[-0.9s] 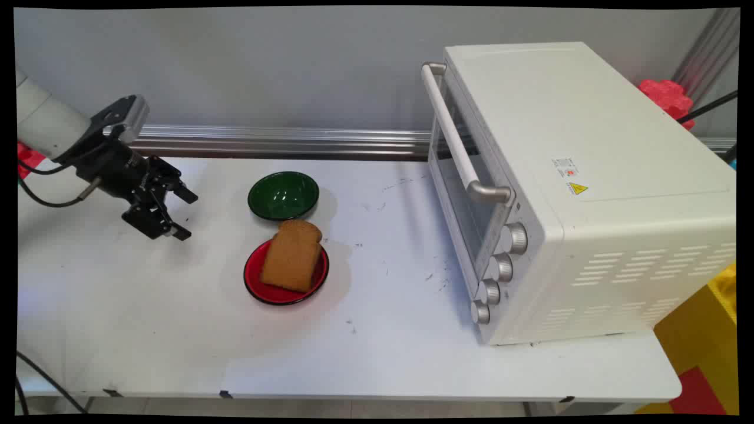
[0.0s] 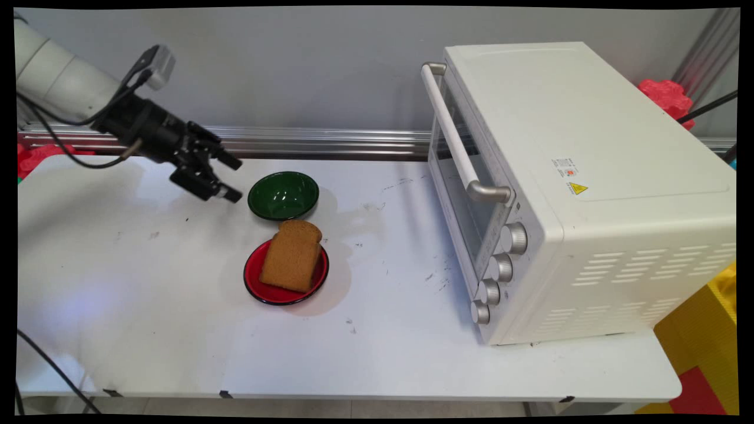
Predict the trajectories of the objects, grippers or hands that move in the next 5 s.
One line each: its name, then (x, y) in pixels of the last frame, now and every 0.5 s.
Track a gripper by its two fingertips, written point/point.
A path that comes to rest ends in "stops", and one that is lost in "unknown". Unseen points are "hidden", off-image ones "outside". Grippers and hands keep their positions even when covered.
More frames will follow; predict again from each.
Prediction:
black robot gripper: (239, 198)/(240, 165) (278, 180)/(277, 150) (315, 163)/(311, 132) (337, 149)/(331, 118) (357, 139)/(349, 108) (380, 124)/(370, 95) (396, 111)/(384, 83) (410, 99)/(396, 72) (424, 86)/(408, 61) (430, 89)/(413, 66) (443, 96)/(427, 71)

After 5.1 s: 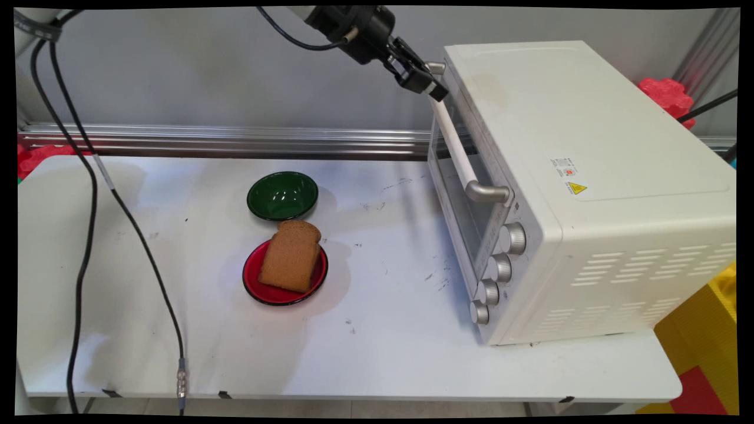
toaster oven glass door with handle: (462, 174) (462, 174) (462, 174) (459, 174) (455, 174) (445, 175) (431, 180) (418, 187) (409, 192) (401, 198) (395, 205)
black robot gripper: (445, 97)/(429, 72) (458, 102)/(440, 77) (464, 110)/(448, 86) (459, 117)/(444, 93) (452, 125)/(438, 100) (437, 133)/(423, 110) (413, 147)/(402, 124) (390, 162)/(380, 138) (376, 175)/(367, 151) (364, 187)/(358, 164) (351, 198)/(348, 175)

